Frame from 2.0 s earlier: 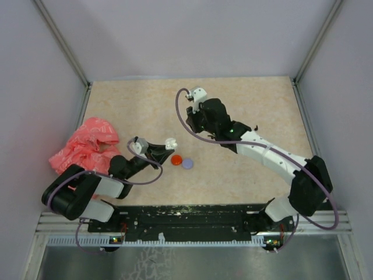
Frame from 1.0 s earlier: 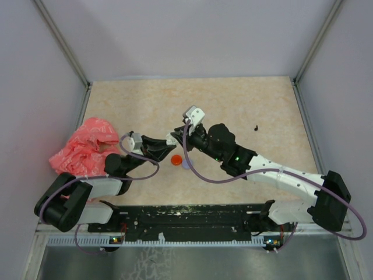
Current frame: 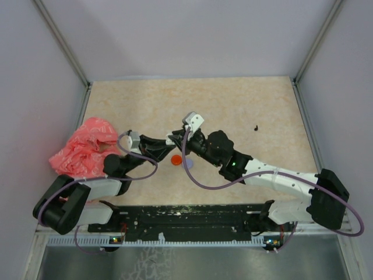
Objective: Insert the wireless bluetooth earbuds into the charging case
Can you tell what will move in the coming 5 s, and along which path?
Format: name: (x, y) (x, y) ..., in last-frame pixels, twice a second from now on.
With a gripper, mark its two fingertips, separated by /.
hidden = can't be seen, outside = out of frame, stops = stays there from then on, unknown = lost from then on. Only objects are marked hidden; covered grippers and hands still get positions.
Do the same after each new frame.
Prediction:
white charging case: (170, 139) (170, 138) (169, 138) (170, 138) (175, 142) (178, 146) (180, 141) (184, 135) (188, 140) (186, 146) (184, 146)
robot's left gripper: (173, 141)/(175, 144) (173, 141)/(174, 144) (173, 140)/(174, 143) (173, 140)/(174, 143) (178, 145)/(179, 149) (181, 148)/(181, 151) (181, 144)/(182, 147) (184, 135)/(186, 136) (187, 144)/(189, 144) (182, 148)/(187, 148) (166, 139)/(179, 140)
robot's right gripper: (169, 135)/(171, 132) (170, 134)/(172, 132) (170, 135)/(172, 133) (174, 138)/(181, 131) (182, 137)/(188, 127) (177, 149)/(179, 142) (185, 137)/(190, 130) (202, 138)/(214, 132) (208, 137)/(221, 132) (211, 141)/(226, 137) (218, 139)/(231, 136)

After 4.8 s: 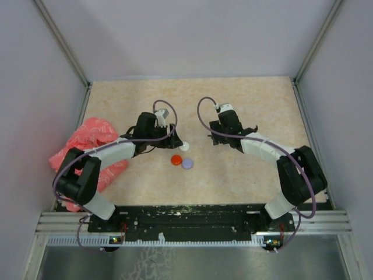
robot's left gripper: (170, 142)/(182, 143) (165, 140)/(178, 141) (168, 140)/(180, 141) (172, 141)/(182, 142) (175, 140)/(183, 141) (179, 141)/(184, 143) (182, 146)/(184, 147) (184, 147)/(184, 147) (179, 143)/(180, 144) (172, 144)/(173, 148) (174, 147)/(174, 151)
robot's right gripper: (216, 138)/(230, 134) (217, 143)/(229, 139) (216, 138)/(226, 135) (217, 142)/(226, 139) (205, 140)/(212, 134) (188, 151)/(192, 140) (184, 150)/(188, 139) (182, 151)/(185, 139) (182, 154)/(186, 137) (180, 151)/(186, 134) (173, 149)/(179, 133)

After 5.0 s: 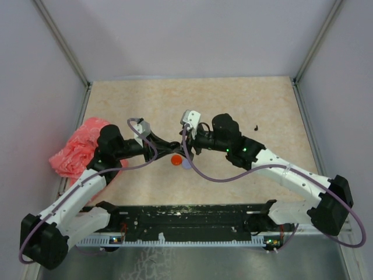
robot's left gripper: (173, 147)/(174, 150) (174, 152)/(175, 155) (175, 153)/(175, 157) (167, 141)/(169, 143) (166, 146)/(168, 148) (168, 147)/(170, 149) (168, 147)/(170, 149) (169, 148)/(171, 150) stops
robot's right gripper: (173, 149)/(179, 133) (180, 143)/(187, 128) (183, 139)/(191, 126) (201, 134)/(212, 127) (205, 141)/(216, 136) (209, 142)/(219, 138) (213, 136)/(224, 133) (221, 133)/(232, 130) (215, 127)/(224, 125) (214, 130)/(220, 129) (215, 132)/(220, 131)

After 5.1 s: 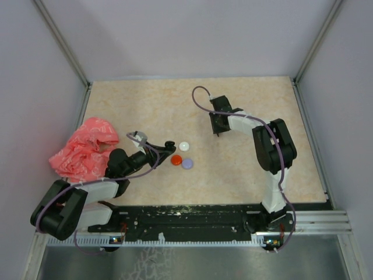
black charging case: (170, 146) (171, 146) (174, 143) (178, 136) (180, 132) stops
black earbud: (217, 134) hidden hidden hidden (193, 124) hidden hidden hidden hidden hidden hidden
robot's left gripper: (170, 150)/(172, 152) (171, 147)/(172, 149) (175, 147)/(176, 149) (178, 138)/(179, 141) (179, 135)/(180, 138) (178, 134)/(179, 138) (179, 135)/(180, 139) (179, 134)/(180, 138) (179, 134)/(180, 137) (179, 133)/(180, 137) (177, 136)/(179, 139)
robot's right gripper: (215, 132)/(220, 131) (217, 134)/(220, 133) (210, 122)/(212, 121) (201, 118)/(203, 117) (190, 124)/(192, 121) (180, 127)/(183, 125) (181, 128)/(183, 126) (179, 129)/(181, 126) (179, 130)/(181, 127) (176, 134)/(182, 128) (185, 128)/(196, 120)

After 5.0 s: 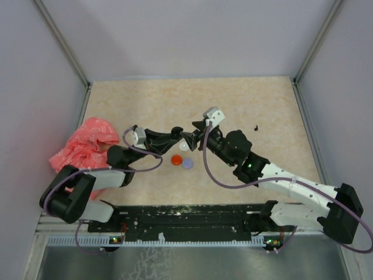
black earbud: (256, 128) hidden hidden (256, 128) (256, 128) (248, 132) (237, 137) (231, 142) hidden (225, 143) (226, 144)
robot's right gripper: (182, 130)/(192, 122) (211, 118)/(224, 114) (243, 119)/(254, 119) (254, 122)/(260, 123) (256, 124)/(260, 125) (254, 128)/(256, 129) (235, 136)/(237, 136) (229, 142)/(233, 142) (218, 146)/(223, 145) (220, 140)/(224, 139) (222, 142)/(226, 141)

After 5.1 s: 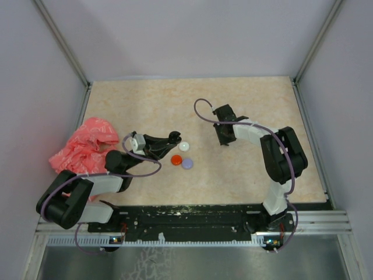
black earbud: (226, 145) (226, 144) hidden (201, 119) (184, 127) hidden hidden hidden hidden hidden hidden
robot's left gripper: (175, 140)/(176, 143) (175, 140)/(176, 143) (175, 139)/(176, 142) (173, 137)/(175, 140) stops
robot's right gripper: (222, 143)/(226, 142) (222, 142)/(225, 141) (212, 128)/(214, 127) (198, 117)/(200, 116) (181, 126)/(182, 124) (170, 132)/(171, 130) (168, 133)/(170, 131) (168, 132)/(170, 130) (171, 130)/(172, 128) stops

